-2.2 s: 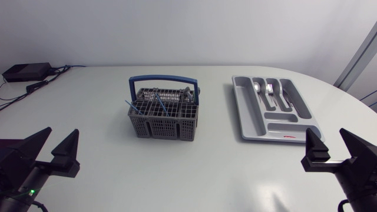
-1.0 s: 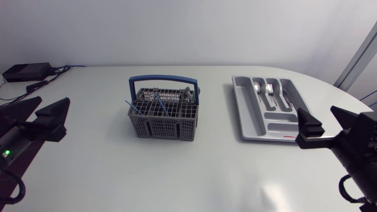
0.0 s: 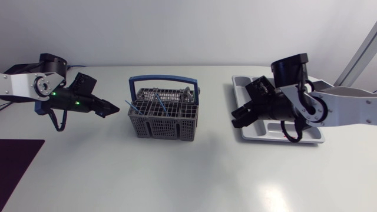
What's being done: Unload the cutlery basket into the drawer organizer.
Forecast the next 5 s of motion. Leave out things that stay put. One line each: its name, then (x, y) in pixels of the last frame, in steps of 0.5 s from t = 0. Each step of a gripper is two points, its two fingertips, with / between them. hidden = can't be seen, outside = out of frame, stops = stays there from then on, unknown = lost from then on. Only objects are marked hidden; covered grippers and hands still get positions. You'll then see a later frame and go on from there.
grey cutlery basket with blue handle: (164, 111) (168, 115) (171, 119) (174, 124) stops
blue chopstick: (163, 107) (166, 112) (169, 117) (173, 122) stops
blue chopstick: (137, 110) (139, 115) (142, 120) (144, 125) stops
metal spoon: (195, 98) (199, 101) (202, 105) (206, 108) (206, 109) (207, 109) hidden hidden hidden hidden hidden
mint green spoon: (193, 98) (197, 102) (201, 106) (206, 110) (207, 110) (207, 111) hidden hidden hidden hidden hidden
robot's left gripper: (112, 109)/(123, 114) (132, 110)/(138, 114) (138, 114)/(144, 119) (138, 124)/(144, 130) (123, 113)/(134, 123) (108, 110)/(123, 130) (117, 120)/(130, 146) (122, 120)/(134, 146) stops
robot's right gripper: (231, 115)/(244, 108) (206, 110)/(208, 109) (206, 116)/(207, 115) (210, 126)/(212, 125) (218, 120)/(232, 110) (203, 125)/(222, 102) (182, 137)/(195, 113) (174, 129)/(184, 112) (170, 123)/(174, 116) (170, 121)/(170, 121) (168, 117)/(168, 117)

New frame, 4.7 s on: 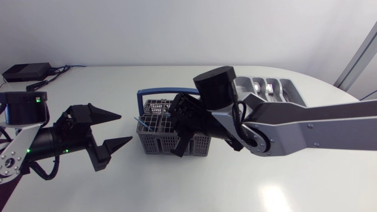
blue chopstick: (174, 122) (175, 120) (198, 90) (252, 80) (259, 102) (256, 109) (254, 112) (251, 115) stops
blue chopstick: (146, 126) (146, 126) (146, 126) (146, 126) (146, 126) (146, 126) (146, 126) (146, 126) (145, 125) (144, 124) (136, 118)
robot's left gripper: (123, 121)/(135, 146) (124, 122)/(136, 148) (125, 122)/(137, 149) (126, 123)/(138, 149) (125, 122)/(137, 149) (127, 123)/(138, 150) (128, 123)/(139, 149) (135, 115)/(143, 130) (141, 121)/(144, 127) (141, 122)/(143, 125) (133, 116)/(135, 119)
robot's right gripper: (169, 120)/(170, 119) (168, 110)/(168, 110) (186, 80)/(187, 80) (261, 61)/(261, 60) (263, 86)/(264, 86) (254, 92)/(256, 92) (245, 85)/(262, 83) (239, 97)/(259, 92) (238, 101)/(258, 96) (236, 103)/(255, 97) (235, 105)/(255, 98)

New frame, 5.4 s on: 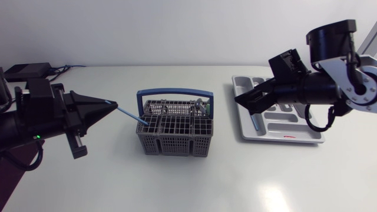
blue chopstick: (127, 113) (121, 108) (143, 114) (160, 119) (168, 123) (170, 117) (175, 125) (212, 113) (250, 100) (254, 104) (249, 112)
robot's left gripper: (119, 109)/(121, 112) (105, 101)/(108, 105) (131, 109)/(132, 113) (152, 114)/(153, 118) (159, 113)/(159, 117) (161, 110)/(161, 114) (152, 83)/(158, 104) (119, 68)/(133, 87) (119, 100)/(135, 124) (123, 123)/(137, 150) (132, 141)/(143, 172)
robot's right gripper: (233, 101)/(254, 90) (211, 126)/(231, 97) (182, 147)/(197, 117) (172, 143)/(186, 114) (175, 134)/(183, 118) (176, 130)/(179, 124) (184, 140)/(184, 139) (234, 102)/(234, 102) (256, 101)/(256, 101) (249, 112)/(252, 112) (229, 93)/(248, 91)

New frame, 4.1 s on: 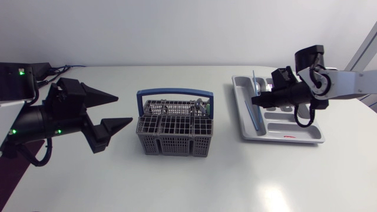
blue chopstick: (257, 97) (253, 105) (249, 113) (247, 117) stops
metal spoon: (207, 109) (207, 109) (207, 109) (207, 110) (209, 117) (206, 132) (197, 136) (188, 140) (179, 142) (171, 141) (163, 140)
mint green spoon: (207, 111) (207, 111) (207, 111) (207, 112) (207, 119) (202, 132) (195, 135) (187, 138) (180, 140) (173, 139) (165, 138)
robot's left gripper: (120, 103)/(135, 128) (124, 125)/(138, 153) (135, 147)/(144, 177) (141, 148)/(150, 175) (141, 138)/(151, 162) (142, 118)/(153, 138) (133, 111)/(144, 129) (134, 133)/(143, 162) (149, 156)/(152, 192) (159, 167)/(160, 200) (146, 149)/(150, 177)
robot's right gripper: (255, 104)/(255, 104) (247, 113)/(253, 113) (222, 94)/(241, 92) (201, 97)/(215, 96) (206, 107)/(215, 106) (211, 134)/(220, 131) (205, 138)/(215, 134) (197, 105)/(207, 103) (190, 86)/(200, 85) (181, 92)/(190, 91) (185, 96)/(193, 95)

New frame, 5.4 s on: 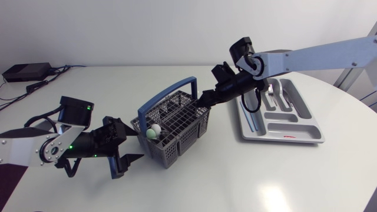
metal spoon: (152, 138) (146, 135) (146, 135) (146, 135) (146, 135) (146, 135) (145, 134) (142, 129) (156, 115) (174, 100) (204, 98)
mint green spoon: (153, 135) (143, 130) stops
robot's left gripper: (139, 138)/(144, 163) (138, 129)/(145, 151) (128, 120)/(135, 145) (131, 130)/(130, 162) (139, 127)/(133, 148) (141, 134)/(137, 145) (142, 134)/(140, 138) (136, 124)/(135, 127) (121, 117)/(121, 120) (147, 73)/(149, 77) (189, 90)/(191, 93)
robot's right gripper: (195, 108)/(203, 106) (202, 121)/(211, 118) (212, 117)/(229, 108) (218, 120)/(236, 108) (220, 123)/(237, 110) (220, 125)/(237, 112) (221, 130)/(238, 116) (221, 130)/(238, 116) (222, 130)/(241, 112) (226, 128)/(251, 102) (217, 122)/(241, 96)

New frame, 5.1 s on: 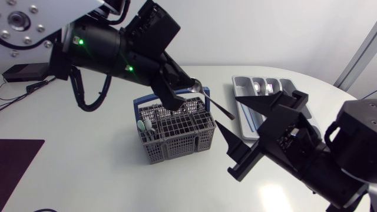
metal spoon: (211, 99) (218, 108) (219, 110) (224, 113) (245, 125) (267, 136) (281, 133) (293, 127) (295, 130) (290, 134) (291, 135)
robot's left gripper: (193, 90)/(195, 92) (202, 100)/(203, 102) (202, 101)/(204, 104) (197, 96)/(208, 108) (149, 56)/(163, 89) (149, 97)/(149, 132) (154, 123)/(146, 144) (155, 129)/(150, 141) (154, 131)/(151, 137) (154, 129)/(152, 134) (153, 121)/(151, 125)
robot's right gripper: (215, 123)/(236, 99) (208, 117)/(220, 102) (213, 110)/(216, 107) (216, 111)/(216, 111) (247, 125)/(247, 125) (262, 138)/(263, 138) (277, 133)/(277, 133) (288, 129)/(288, 129) (293, 132)/(293, 132) (290, 131)/(290, 130) (292, 136)/(293, 118)

